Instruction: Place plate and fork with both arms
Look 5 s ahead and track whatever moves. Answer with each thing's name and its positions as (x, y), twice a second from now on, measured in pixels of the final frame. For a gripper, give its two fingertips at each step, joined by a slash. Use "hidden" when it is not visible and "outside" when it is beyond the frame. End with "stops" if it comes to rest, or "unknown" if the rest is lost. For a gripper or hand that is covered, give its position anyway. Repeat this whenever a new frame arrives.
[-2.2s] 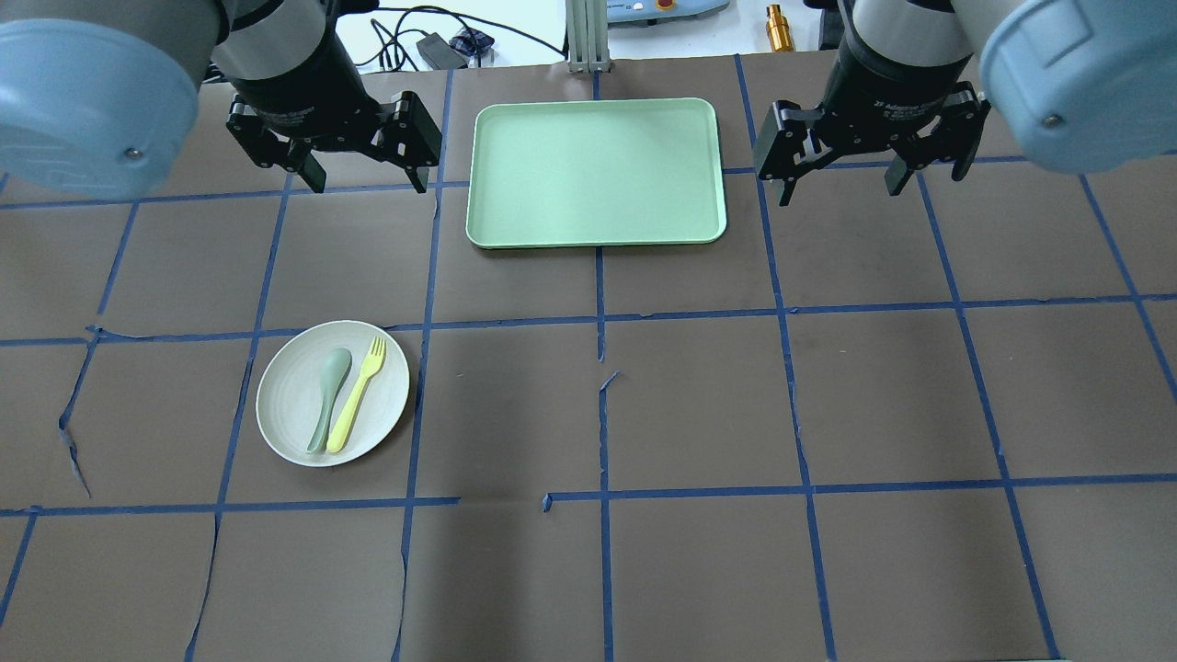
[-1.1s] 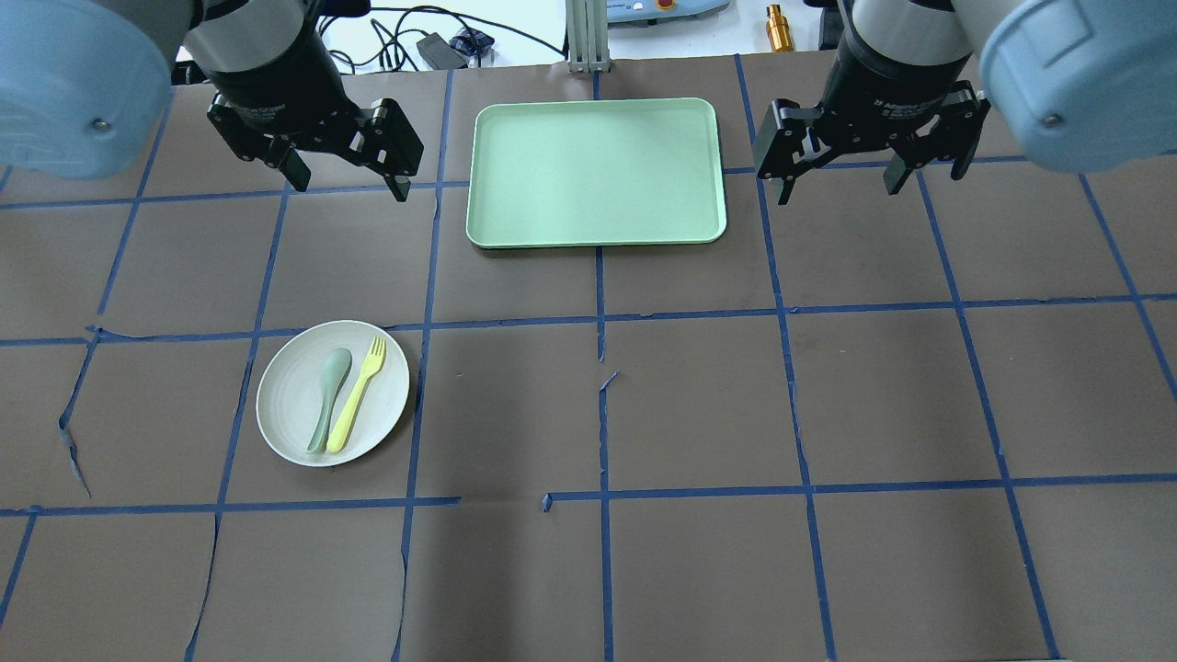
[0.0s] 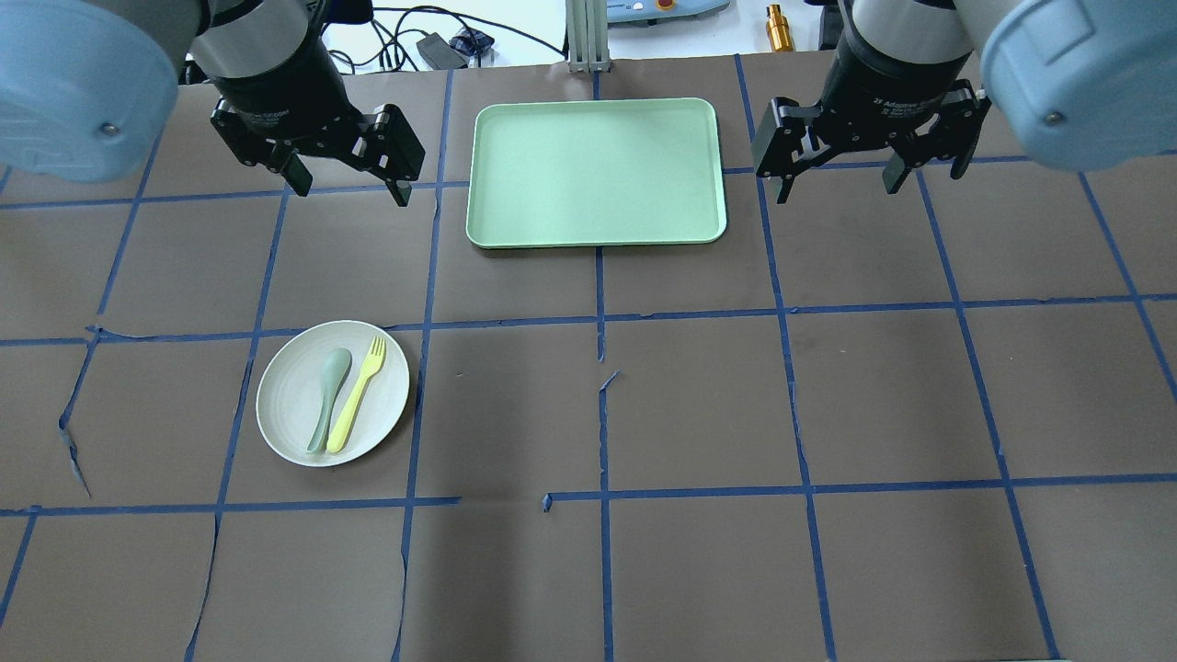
white round plate: (333, 393) (333, 393) (333, 393) (333, 393) (333, 393) (333, 393) (327, 394) (324, 390) (367, 348) (409, 306) (447, 260)
yellow plastic fork: (357, 393) (357, 393) (357, 393) (357, 393) (357, 393) (357, 393) (351, 395) (346, 392) (390, 351) (433, 311) (470, 267)
pale green spoon: (329, 397) (329, 397) (329, 397) (329, 397) (329, 397) (329, 397) (323, 398) (319, 394) (362, 353) (406, 313) (445, 270)
robot's left gripper: (312, 190)/(403, 198) (311, 190)/(402, 198) (311, 192)/(403, 200) (289, 249)/(371, 253) (232, 325)/(302, 326) (216, 388)/(277, 387) (241, 408)/(286, 406) (254, 400)/(265, 399) (284, 374)/(292, 373) (340, 317)/(342, 316) (401, 248)/(404, 247)

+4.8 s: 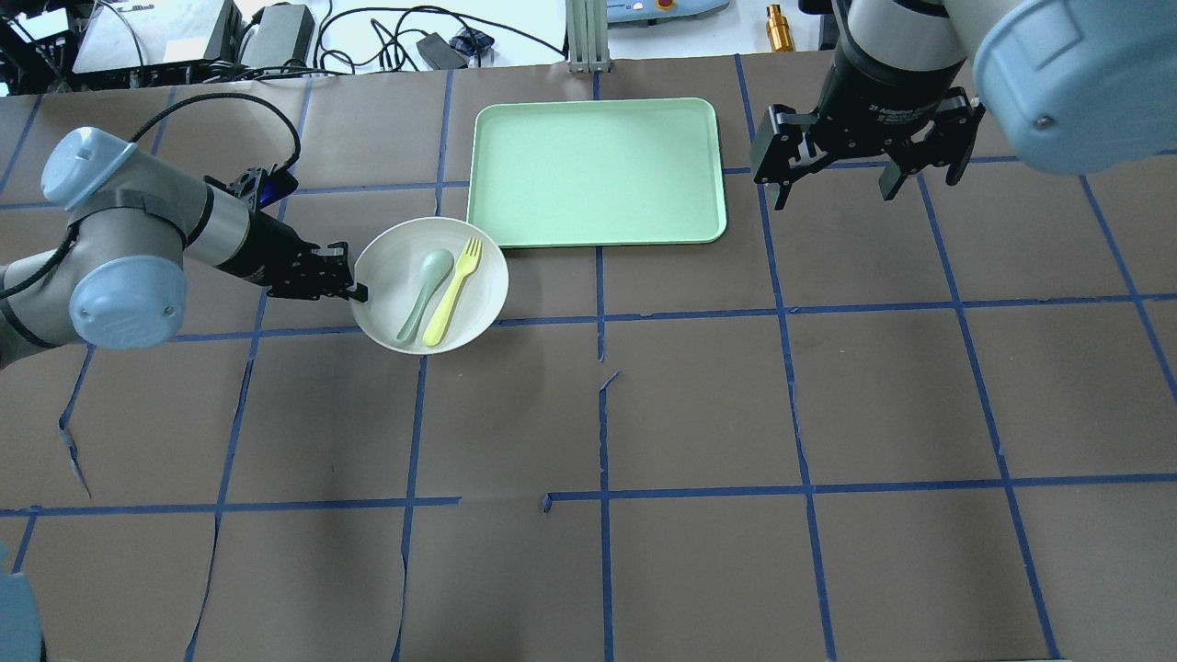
white round plate: (429, 285) (478, 220) (540, 161) (582, 149) (596, 146) stops
yellow plastic fork: (452, 292) (500, 228) (558, 166) (597, 154) (611, 151) stops
pale green spoon: (427, 292) (476, 233) (535, 172) (575, 160) (589, 156) stops
robot's left gripper: (374, 285)/(377, 284) (447, 197)/(449, 196) (501, 170)/(503, 168) (527, 165)/(529, 163) (535, 167)/(538, 165) (524, 170)/(543, 158) (438, 186)/(492, 170) (330, 221)/(401, 219) (308, 207)/(393, 204) stops

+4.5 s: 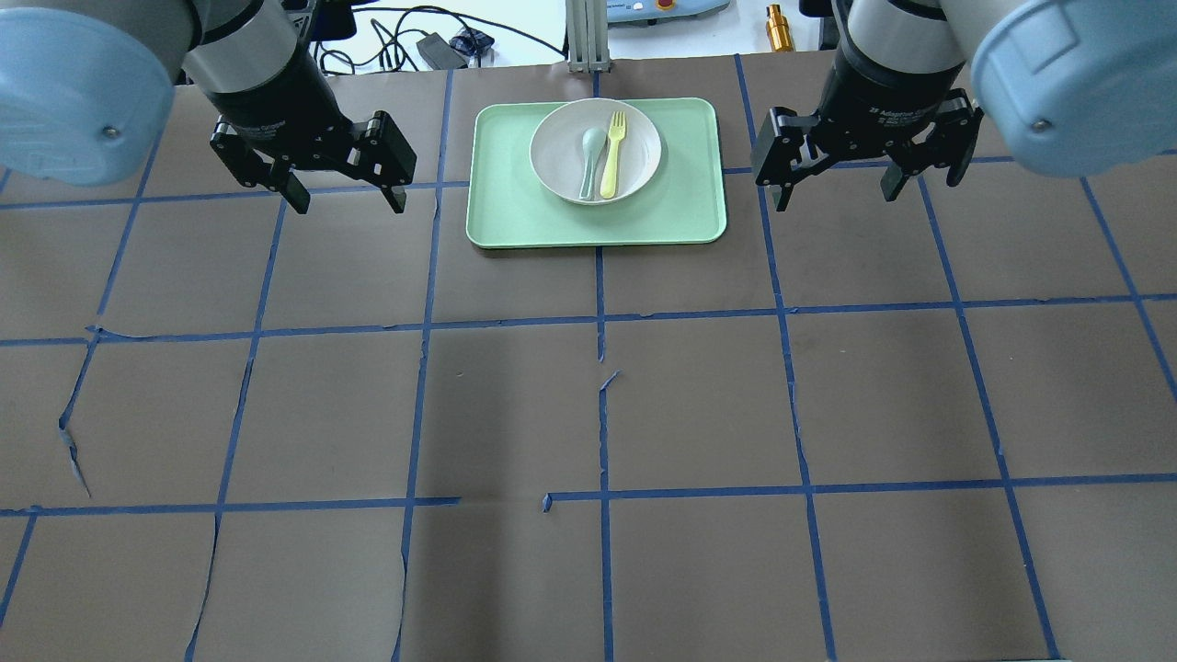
robot's left gripper: (310, 207)/(398, 206) (308, 208)/(397, 207) (312, 220)/(399, 219) (315, 228)/(402, 227) (313, 229)/(400, 228) (311, 229)/(399, 229) (311, 230)/(398, 230) (304, 238)/(391, 239) stops
robot's right gripper: (787, 200)/(886, 191) (774, 183)/(869, 179) (682, 146)/(759, 143) (629, 126)/(688, 138) (611, 126)/(655, 139) (609, 133)/(638, 143) (613, 143)/(636, 150) (617, 153)/(638, 158) (619, 156)/(637, 161) (625, 158)/(631, 160) (629, 143)/(634, 144)

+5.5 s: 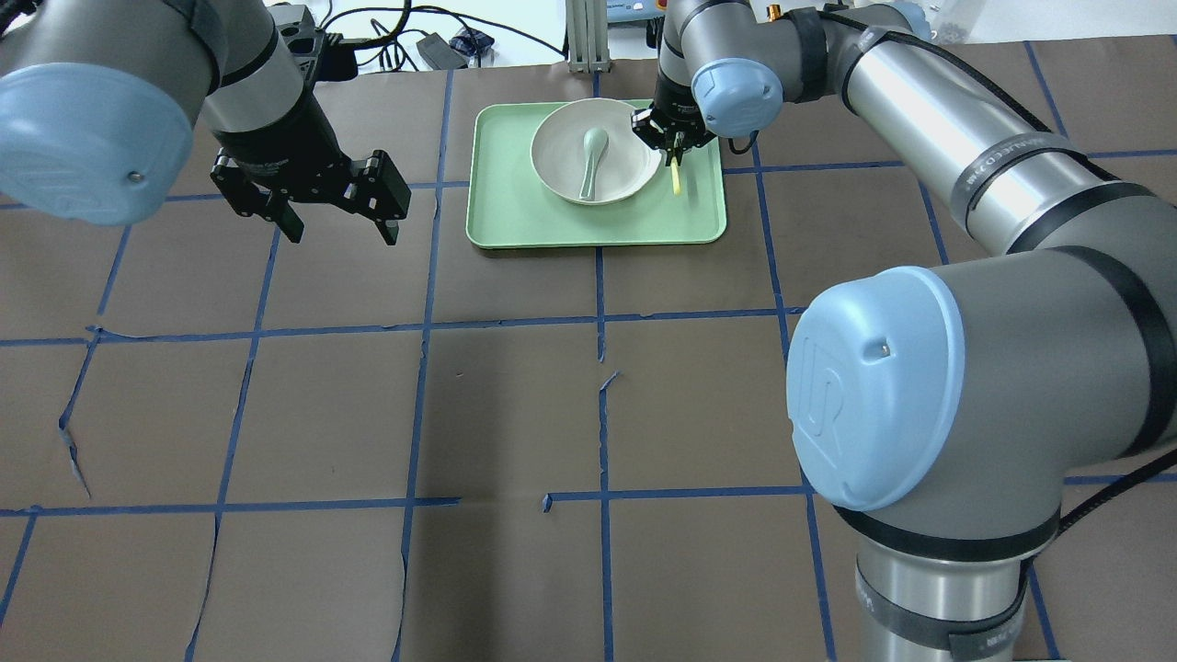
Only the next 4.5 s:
yellow plastic fork: (673, 151) (692, 166) (687, 167) (689, 171) stops
robot's right gripper: (679, 155)/(685, 154) (699, 172)/(705, 172) (690, 171)/(695, 171) (687, 177)/(711, 177) (705, 161)/(765, 156) (783, 157)/(860, 149) (828, 200)/(924, 193) (832, 214)/(933, 207) stops

